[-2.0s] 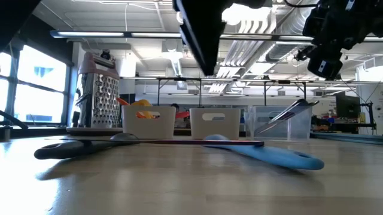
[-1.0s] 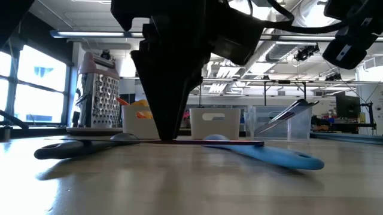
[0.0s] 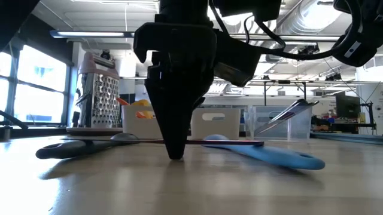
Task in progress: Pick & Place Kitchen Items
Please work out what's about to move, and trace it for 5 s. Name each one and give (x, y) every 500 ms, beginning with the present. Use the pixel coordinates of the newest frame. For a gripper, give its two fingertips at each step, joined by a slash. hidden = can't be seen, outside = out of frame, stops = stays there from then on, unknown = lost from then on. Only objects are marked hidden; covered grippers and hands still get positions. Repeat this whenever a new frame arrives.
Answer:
purple metal knife: (157, 142) (152, 141) (159, 78) hidden (265, 2) (267, 3) (268, 5) (268, 8) (268, 10) stops
blue serving spoon: (264, 153) (263, 153) (245, 153) stops
robot's left gripper: (171, 162)/(168, 166) (166, 166)/(165, 167) (164, 89)/(164, 88) (235, 3)/(237, 1) outside outside outside outside outside outside outside
robot's right gripper: outside/(371, 29) outside/(368, 31) outside outside outside outside outside outside outside outside outside

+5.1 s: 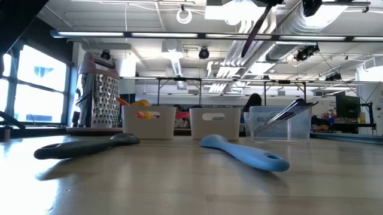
purple metal knife: (267, 12) (267, 16) (276, 35) (285, 53) (277, 67) (267, 81) (260, 92) (261, 94) (264, 100) (264, 109) (264, 116)
robot's left gripper: outside outside (264, 22)/(271, 17) (241, 31)/(249, 21) (250, 19)/(259, 6) (252, 11)/outside (255, 5)/outside (254, 7)/outside (253, 7)/outside (251, 11)/outside (208, 30)/(216, 21)
robot's right gripper: outside outside (280, 9)/(280, 9) (286, 37)/(286, 37) (278, 51)/(278, 51) (265, 62)/(265, 62) (255, 71)/(255, 71) (258, 77)/(259, 77) (268, 89)/(268, 90) (272, 93)/(274, 95) (277, 87)/(279, 89)

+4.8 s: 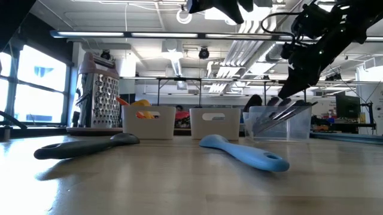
robot's left gripper: (242, 21)/(251, 10) (170, 38)/(179, 30) (161, 38)/(176, 26) (138, 40)/(174, 21) (58, 39)/(108, 35) (75, 98)/(127, 102) (43, 81)/(88, 92) (23, 93)/(62, 101) (51, 120)/(91, 122) (60, 150)/(107, 147) (67, 173)/(118, 166)
robot's right gripper: (279, 98)/(281, 99) (280, 64)/(280, 70) (283, 63)/(283, 69) (288, 69)/(288, 75) (288, 68)/(288, 74) (289, 69)/(289, 75) (290, 70)/(290, 76) (288, 77)/(288, 82) (287, 81)/(287, 87) (288, 78)/(288, 85) (290, 76)/(289, 85)

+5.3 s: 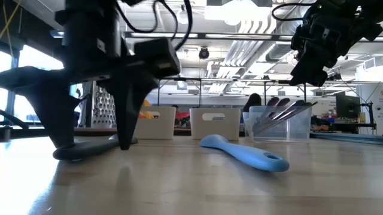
black serving spoon: (95, 148) (95, 148) (95, 147) (96, 147) (99, 143) (105, 116) (149, 53) (176, 67) (203, 81) (206, 89) (208, 97)
robot's left gripper: (51, 183)/(104, 183) (40, 197)/(79, 203) (43, 198)/(57, 201) (43, 195)/(58, 199) (69, 157)/(81, 160) (70, 131)/(82, 134) (130, 47)/(140, 47) (171, 63)/(177, 62) (192, 81)/(199, 78) (196, 82)/(203, 79) (202, 83)/(209, 80)
robot's right gripper: (290, 76)/(289, 84) (291, 74)/(289, 83) (293, 71)/(290, 81) (300, 66)/(295, 77) (303, 65)/(296, 75) (304, 56)/(296, 68) (304, 52)/(296, 64) (325, 15)/(311, 33) (325, 12)/(312, 30) (322, 14)/(310, 32) (317, 17)/(307, 34)

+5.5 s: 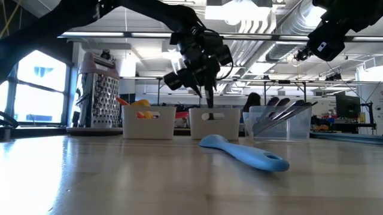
black serving spoon: (210, 105) (220, 106) stops
robot's left gripper: (201, 97)/(214, 90) (223, 81)/(236, 70) (207, 63)/(221, 53) (198, 9)/outside (236, 13)/outside (189, 2)/outside outside outside outside (26, 51)/(26, 50) (27, 22)/(27, 22)
robot's right gripper: (320, 19)/(309, 36) (323, 18)/(311, 36) (348, 2)/(329, 24) outside/(341, 14) outside outside outside outside outside outside outside

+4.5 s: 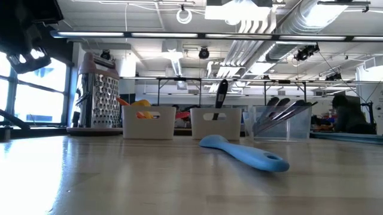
robot's left gripper: (26, 51)/(26, 50) (27, 22)/(27, 22) (64, 44)/(64, 44) (71, 53)/(71, 53) (75, 44)/(75, 44) (64, 51)/(64, 51) (58, 66)/(58, 66) (56, 67)/(56, 66) (55, 70)/(55, 70) (54, 79)/(54, 79) (56, 79)/(56, 79)
robot's right gripper: outside outside outside outside outside outside (222, 33)/(251, 57) (200, 37)/(234, 63) (187, 28)/(229, 61) (229, 64)/(267, 77) (223, 122)/(264, 126)

